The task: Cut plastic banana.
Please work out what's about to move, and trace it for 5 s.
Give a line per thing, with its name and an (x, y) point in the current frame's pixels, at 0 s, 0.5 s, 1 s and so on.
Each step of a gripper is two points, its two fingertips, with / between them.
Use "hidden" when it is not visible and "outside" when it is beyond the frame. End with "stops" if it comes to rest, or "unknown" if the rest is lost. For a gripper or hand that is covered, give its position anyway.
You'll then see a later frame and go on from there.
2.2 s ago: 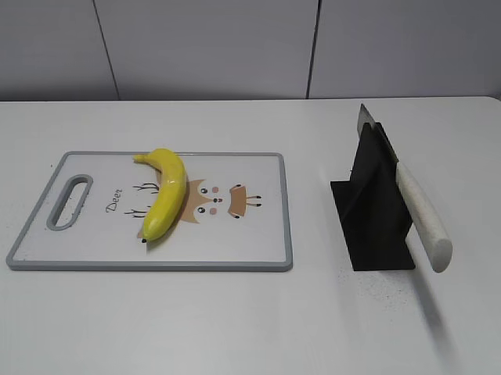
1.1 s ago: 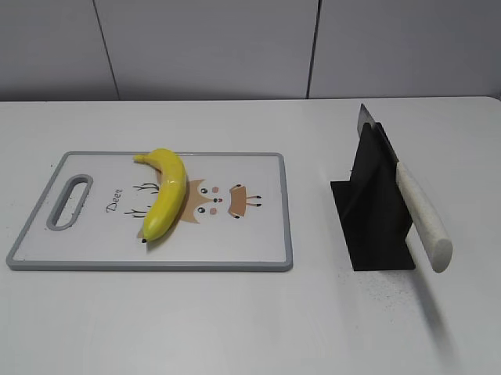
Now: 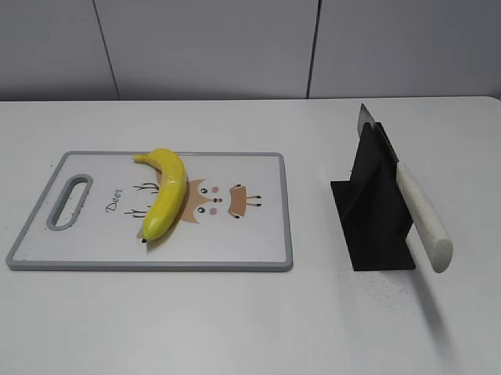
white-handled kitchen knife: (405, 186) (405, 186) (405, 186) (405, 186) (405, 186) (406, 184) (409, 177) (413, 171) (415, 144) (411, 95) (375, 83)
robot's right gripper: outside outside outside (432, 202)/(471, 200) (403, 232)/(440, 231) (398, 233)/(434, 234) (408, 237)/(426, 237) (418, 232)/(436, 233) (419, 199)/(438, 200) (415, 142)/(433, 143) (412, 128)/(425, 121)

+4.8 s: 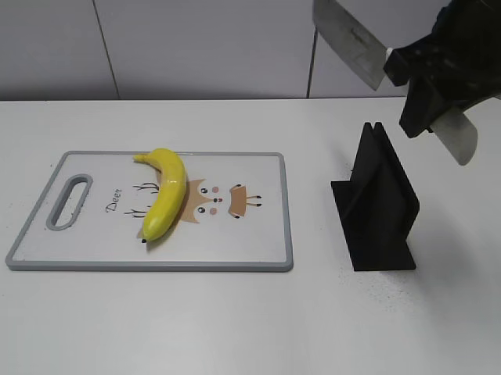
white-handled kitchen knife: (395, 77) (333, 96) (287, 102) (259, 81) (231, 98) (216, 117) (202, 125) (202, 126) (210, 139) (210, 159) (211, 165)
robot's left gripper: outside outside outside outside outside (83, 50)/(90, 89) (132, 101)/(133, 134) (136, 126)/(136, 135) (147, 150)/(147, 150) (155, 172)/(155, 172) (160, 174)/(160, 175)
robot's right gripper: (410, 127)/(427, 124) (412, 126)/(414, 113) (382, 132)/(382, 120) (345, 102)/(344, 91) (313, 118)/(312, 108) (283, 135)/(283, 125) (276, 141)/(275, 132) (276, 139)/(275, 130) (279, 142)/(278, 132) (277, 173)/(276, 164) (279, 181)/(278, 172)

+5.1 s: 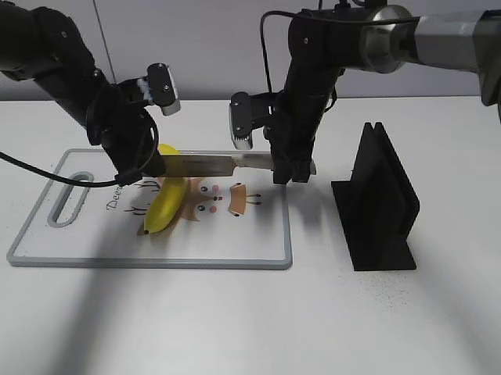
white-handled kitchen knife: (211, 165) (202, 150) (193, 136) (204, 106) (240, 57) (276, 7) (321, 10) (362, 47) (387, 109) (411, 120) (422, 135)
robot's left gripper: (160, 174)/(160, 175) (155, 165)/(155, 166) (149, 103)/(156, 136) (117, 47)/(135, 90) outside outside outside outside stops
robot's right gripper: (279, 181)/(278, 172) (276, 165)/(275, 156) (263, 141)/(262, 133) (260, 128)/(260, 120) (271, 85)/(274, 76) (282, 29)/(294, 26) (313, 33)/(329, 32) (363, 84)/(380, 83) (389, 160)/(407, 159) (415, 170)/(434, 170) (432, 175)/(452, 175)

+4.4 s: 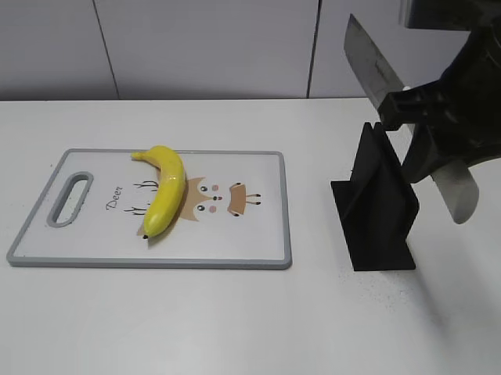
white-handled kitchen knife: (410, 118) (421, 133) (432, 149) (429, 160) (420, 178) (425, 198) (418, 203) (413, 201) (409, 189) stops
robot's right gripper: (411, 168)/(430, 168) (431, 176)/(452, 175) (436, 193)/(457, 193) (430, 206)/(450, 207) (420, 219)/(440, 219) (430, 250)/(449, 249) (417, 250)/(435, 249) (414, 249)/(432, 248) (410, 233)/(428, 233) (388, 228)/(440, 226) (399, 190)/(467, 183)

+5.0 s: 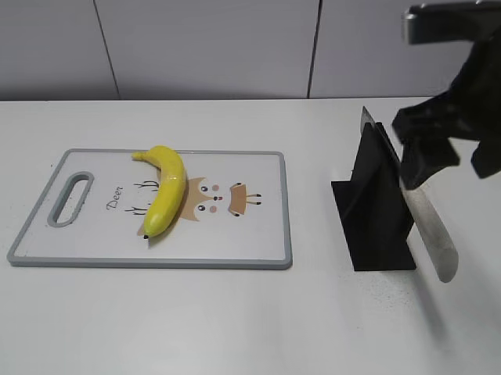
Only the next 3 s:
robot's right gripper: (406, 182)/(475, 175) outside outside stops

